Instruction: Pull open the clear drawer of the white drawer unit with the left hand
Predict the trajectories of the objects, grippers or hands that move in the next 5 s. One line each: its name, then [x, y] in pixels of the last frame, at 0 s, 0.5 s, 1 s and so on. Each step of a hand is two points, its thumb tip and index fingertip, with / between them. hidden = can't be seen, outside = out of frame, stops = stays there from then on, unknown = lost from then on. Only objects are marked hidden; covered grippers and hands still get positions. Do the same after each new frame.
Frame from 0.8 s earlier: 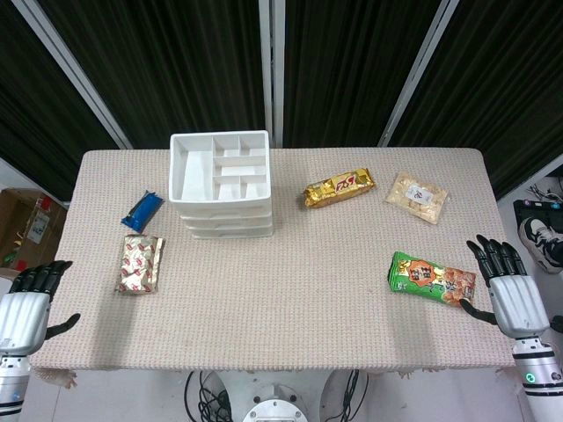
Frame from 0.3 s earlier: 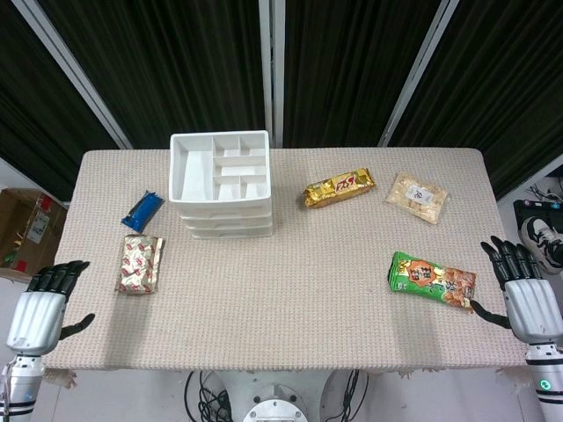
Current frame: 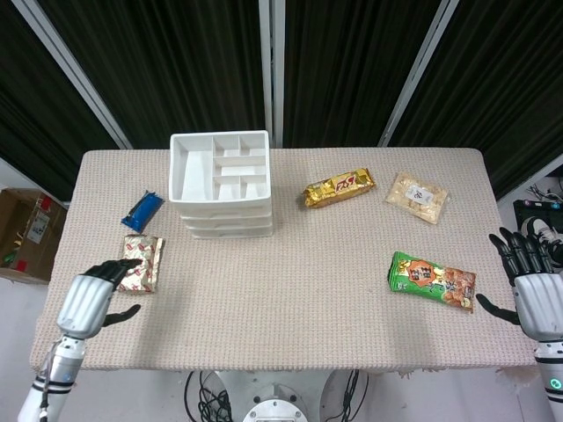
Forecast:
clear plastic drawer: [223, 192] [223, 192] [223, 192] [223, 192] [226, 192] [226, 194] [225, 202] [225, 207] [224, 207] [224, 207] [226, 215]
left robot hand: [139, 307]/[142, 261] [222, 275]/[231, 248] [230, 254]/[232, 223] [233, 245]/[234, 215] [238, 238]/[240, 214] [239, 239]/[242, 216] [236, 248]/[240, 225] [229, 261]/[233, 235] [214, 261]/[218, 233] [212, 254]/[219, 220] [219, 261]/[227, 236]
right robot hand: [478, 295]/[490, 236] [475, 295]/[487, 234] [470, 295]/[480, 235] [473, 295]/[483, 235] [475, 295]/[487, 235] [476, 297]/[487, 236] [474, 298]/[485, 238] [476, 295]/[487, 237] [483, 292]/[498, 234] [488, 294]/[504, 236] [486, 295]/[502, 237]

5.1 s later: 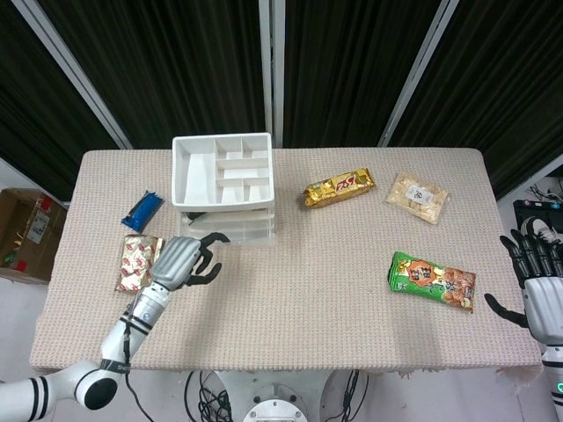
clear plastic drawer: [226, 217] [227, 235] stops
black key fob: [197, 211] [199, 225] [200, 229] [199, 229] [199, 229] [199, 229] hidden hidden hidden [226, 251] [270, 304]
left robot hand: [220, 264]/[229, 241] [218, 285]/[230, 260] [218, 293]/[230, 262] [211, 293]/[222, 253] [208, 261]/[218, 231] [204, 244]/[215, 217] [199, 244]/[215, 215] [200, 239]/[213, 217] [203, 239]/[216, 219] [225, 253]/[236, 239] [274, 309]/[284, 303]
right robot hand: [486, 295]/[501, 237] [483, 295]/[498, 237] [484, 294]/[499, 237] [488, 294]/[504, 236] [494, 294]/[512, 236] [499, 295]/[519, 237] [502, 296]/[523, 238] [501, 298]/[522, 239] [501, 298]/[522, 239] stops

